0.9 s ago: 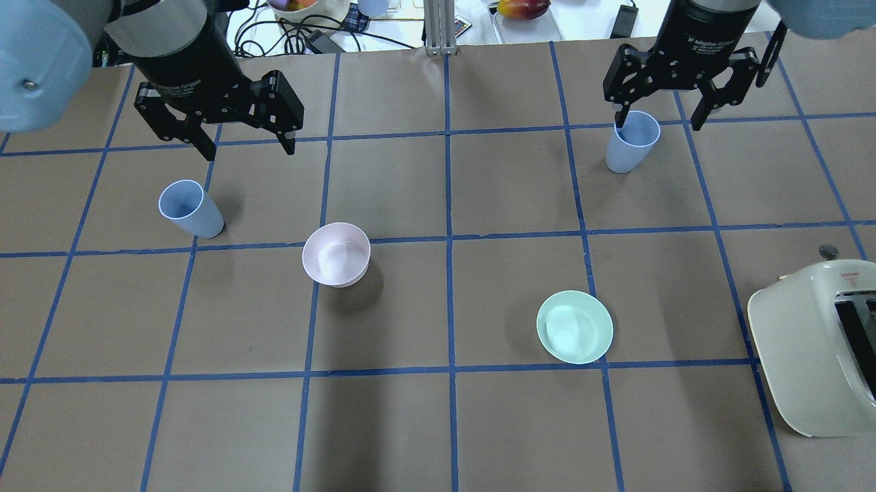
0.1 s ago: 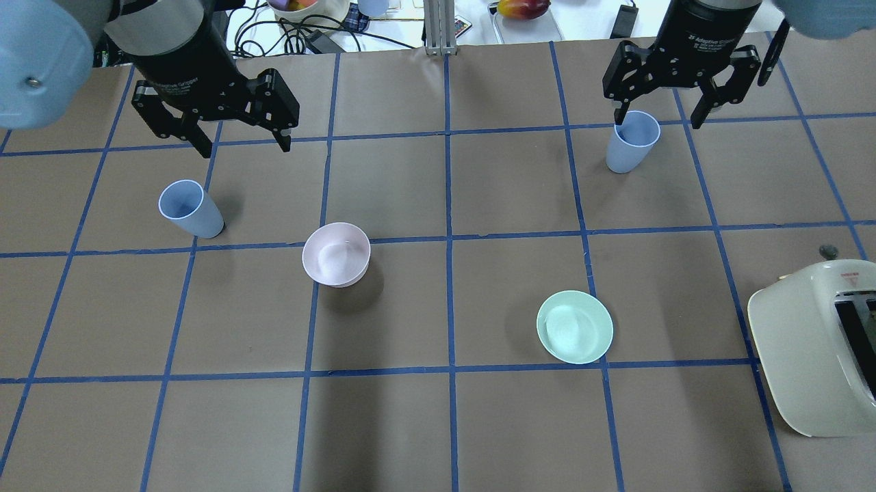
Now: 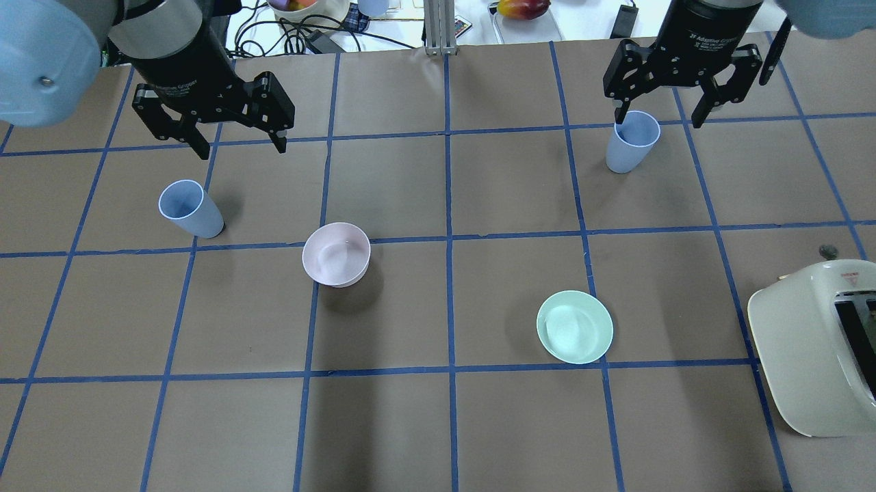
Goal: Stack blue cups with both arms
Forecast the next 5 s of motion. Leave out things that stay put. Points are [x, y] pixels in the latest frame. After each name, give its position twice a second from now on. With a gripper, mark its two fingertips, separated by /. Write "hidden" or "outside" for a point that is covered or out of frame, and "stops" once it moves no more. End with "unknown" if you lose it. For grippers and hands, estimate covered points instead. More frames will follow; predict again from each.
blue cup: [192, 209] [192, 209] [192, 208] [194, 206] [196, 204] [270, 159] [335, 183] [398, 218] [442, 245] [437, 249] [437, 250]
blue cup: [631, 141] [631, 141] [631, 141] [631, 141] [631, 141] [631, 141] [635, 139] [639, 138] [641, 133] [637, 119] [579, 136]
robot's left gripper: [211, 155]/[280, 148] [186, 183]/[242, 176] [189, 199]/[236, 197] [203, 205]/[232, 203] [215, 195]/[217, 195] [283, 145]/[285, 145] [393, 149]/[395, 148] [467, 195]/[469, 194] [466, 239]/[468, 238] [446, 231]/[475, 224] [360, 163]/[423, 149]
robot's right gripper: [620, 120]/[690, 124] [619, 122]/[689, 126] [627, 115]/[694, 117] [636, 98]/[693, 98] [641, 115]/[693, 116] [638, 128]/[687, 130] [637, 138]/[679, 140] [654, 143]/[659, 143] [665, 131]/[668, 131] [661, 118]/[665, 119] [622, 123]/[625, 123]

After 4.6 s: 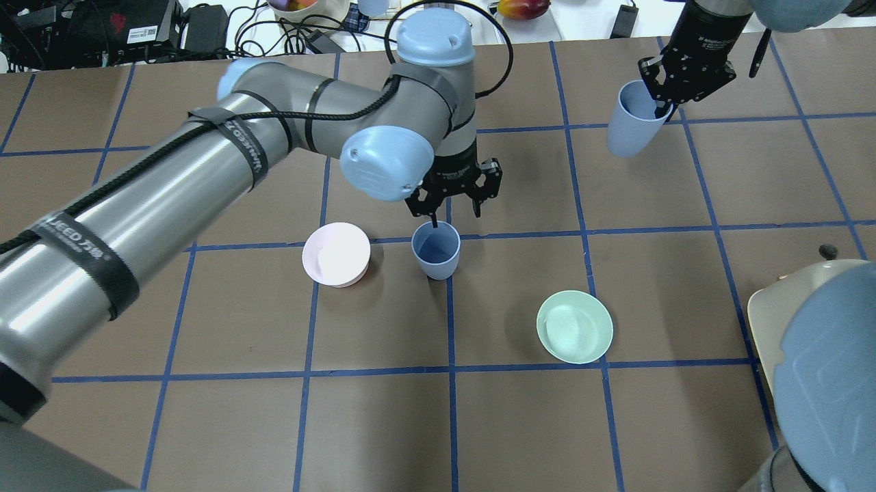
blue cup: [637, 118] [569, 139] [501, 161] [458, 182] [446, 202] [435, 221] [436, 235] stops
robot's left gripper: [438, 222]/[473, 213] [344, 157]/[408, 144] [247, 149]/[317, 138] [230, 150]/[301, 139] stops
robot's right gripper: [659, 118]/[662, 118] [612, 125]/[615, 126] [527, 155]/[531, 155] [471, 188]/[474, 188] [460, 220]/[463, 221] [457, 230]/[460, 230] [450, 223]/[454, 223] [439, 201]/[483, 208] [516, 142]/[578, 148] [598, 124]/[666, 125] [623, 126]/[693, 126]

